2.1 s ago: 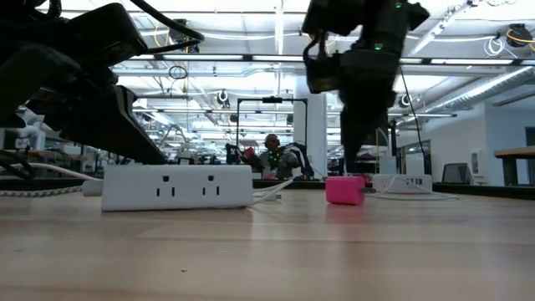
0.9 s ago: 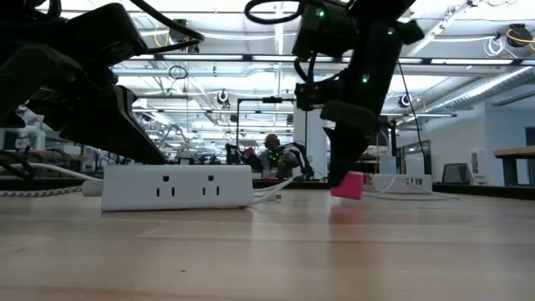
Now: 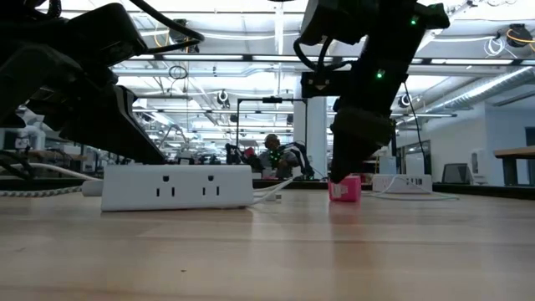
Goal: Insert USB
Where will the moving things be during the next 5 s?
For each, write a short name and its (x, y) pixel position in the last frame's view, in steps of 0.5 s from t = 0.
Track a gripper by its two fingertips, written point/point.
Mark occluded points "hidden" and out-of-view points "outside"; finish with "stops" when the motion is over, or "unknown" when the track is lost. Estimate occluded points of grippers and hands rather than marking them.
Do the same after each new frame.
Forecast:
pink USB charger: (344, 188) (344, 188) (344, 189) (344, 189) (344, 189) (345, 187) (327, 166) (258, 111) (236, 114) (232, 134) (241, 135)
white power strip: (177, 187) (177, 187) (177, 187) (177, 187) (184, 188) (211, 190) stops
white USB cable: (257, 192) (257, 192) (257, 192) (257, 192) (266, 193) (296, 195) (297, 194) stops
robot's left gripper: (161, 162)/(161, 162) (161, 162)/(161, 162) (161, 162)/(161, 162) (161, 162)/(161, 162) (161, 166)/(161, 166) (181, 191)/(181, 191) (179, 193)/(179, 193) (173, 192)/(173, 192) (175, 190)/(175, 190) stops
robot's right gripper: (331, 178)/(335, 168) (333, 162)/(339, 153) (333, 167)/(338, 163) (333, 168)/(339, 167) (335, 181)/(340, 177) (333, 192)/(335, 190) (326, 174)/(326, 173) (234, 77)/(237, 86) (224, 97)/(225, 109) (219, 112)/(221, 123) (233, 138)/(234, 147)

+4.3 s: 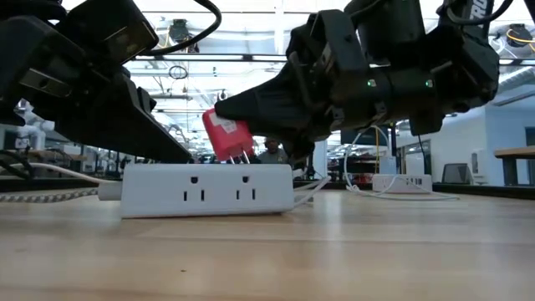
pink USB charger: (228, 134) (237, 135) (246, 136) (253, 137) (250, 139) (248, 141) (247, 141) (242, 141) (223, 135) (191, 129) (146, 124)
white power strip: (207, 190) (210, 190) (212, 190) (214, 190) (212, 191) (211, 191) (211, 191) (206, 191) (178, 193) (137, 195) (91, 196)
white USB cable: (296, 193) (299, 193) (302, 193) (304, 193) (302, 193) (300, 192) (299, 192) (299, 193) (292, 193) (282, 193) (267, 191)
robot's left gripper: (176, 189)/(176, 189) (176, 189)/(176, 189) (176, 189)/(176, 189) (177, 188)/(177, 188) (178, 190)/(178, 190) (180, 191)/(180, 191) (180, 190)/(180, 190) (180, 191)/(180, 191) (177, 191)/(177, 191) (109, 181)/(108, 181) (52, 195)/(52, 195)
robot's right gripper: (219, 109)/(220, 121) (226, 129)/(227, 138) (240, 150)/(240, 158) (267, 154)/(266, 161) (269, 162)/(270, 166) (284, 178)/(284, 178) (285, 149)/(285, 149) (243, 122)/(243, 123) (248, 117)/(248, 117) (277, 97)/(277, 98) (193, 146)/(198, 149)

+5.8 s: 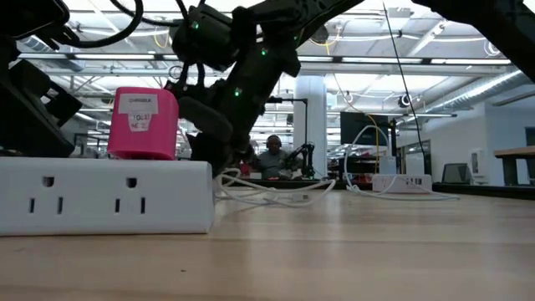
pink USB charger: (143, 124) (149, 127) (160, 132) (182, 137) (198, 140) (198, 140) (197, 140) (197, 140) (202, 140) stops
white power strip: (87, 196) (94, 195) (104, 193) (134, 191) (158, 190) stops
white USB cable: (263, 191) (235, 180) (199, 155) (180, 137) (180, 140) (190, 140) (181, 142) (181, 142) (183, 142) (193, 144) (226, 160)
robot's left gripper: (52, 195)/(52, 195) (70, 183)/(70, 183) (91, 171)/(91, 171) (137, 160)/(137, 160) (145, 160)/(145, 160) (144, 160)/(144, 160) (143, 162)/(143, 162) (143, 162)/(143, 162) stops
robot's right gripper: (187, 199)/(187, 199) (150, 115)/(150, 115) (153, 50)/(153, 50) (168, 45)/(168, 45) (170, 82)/(170, 82) (199, 79)/(199, 79) (182, 88)/(182, 88) (182, 97)/(182, 97) (188, 108)/(189, 109) (200, 116)/(200, 117) (212, 121)/(213, 121)

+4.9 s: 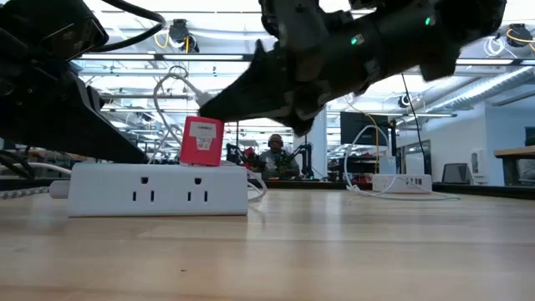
white USB cable: (201, 146) (302, 192) (347, 199) (357, 199) (357, 199) (328, 185) (279, 163) (231, 140) (226, 145) (223, 152) (222, 152)
robot's right gripper: (202, 117)/(202, 118) (363, 235)/(363, 234) (386, 172)/(383, 184) (394, 191)/(378, 195) (371, 211)/(357, 209) (374, 227)/(373, 227) (318, 144)/(318, 144) (200, 28)/(200, 28) (183, 51)/(183, 51) (184, 71)/(184, 71) (174, 71)/(174, 71)

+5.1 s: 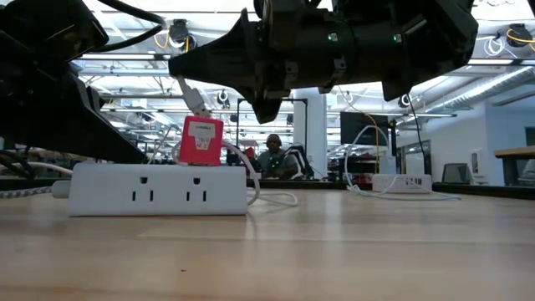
pink USB charger: (201, 141) (201, 141) (202, 141) (202, 141) (192, 141) stops
white power strip: (159, 190) (159, 190) (159, 190) (159, 190) (148, 189) stops
white USB cable: (222, 151) (223, 153) (227, 151) (231, 149) (228, 144) (220, 131) (218, 125) (218, 123) (217, 130) (218, 144) (221, 150)
robot's left gripper: (139, 170)/(139, 170) (139, 170)/(139, 170) (140, 169)/(140, 169) (145, 162)/(145, 162) (149, 130)/(149, 130) (158, 53)/(158, 53) (193, 30)/(191, 18) (215, 34)/(213, 17) (212, 43)/(211, 40) (204, 86)/(203, 85) (204, 96)/(204, 94)
robot's right gripper: (174, 67)/(174, 67) (177, 72)/(177, 72) (194, 66)/(194, 66) (194, 61)/(194, 61) (193, 45)/(193, 45) (193, 8)/(193, 8) outside outside (192, 2)/(192, 2) (203, 46)/(205, 54) (204, 48)/(206, 55)

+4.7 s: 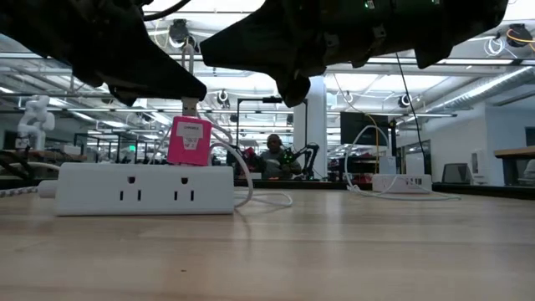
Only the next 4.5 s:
robot's left gripper: (204, 94)/(204, 93) (210, 104)/(210, 103) (209, 112)/(209, 112) (215, 123)/(214, 123) (202, 132)/(202, 131) (202, 144)/(202, 144) (198, 146)/(198, 146) (201, 140)/(201, 140) (203, 125)/(203, 124) (205, 121)/(205, 121)
robot's right gripper: (204, 48)/(206, 55) (204, 48)/(206, 55) (204, 49)/(206, 56) (204, 48)/(205, 56) (204, 52)/(206, 59) (205, 55)/(207, 62) (205, 55)/(207, 62) (205, 55)/(207, 62) (205, 54)/(207, 62) (210, 73)/(212, 79)

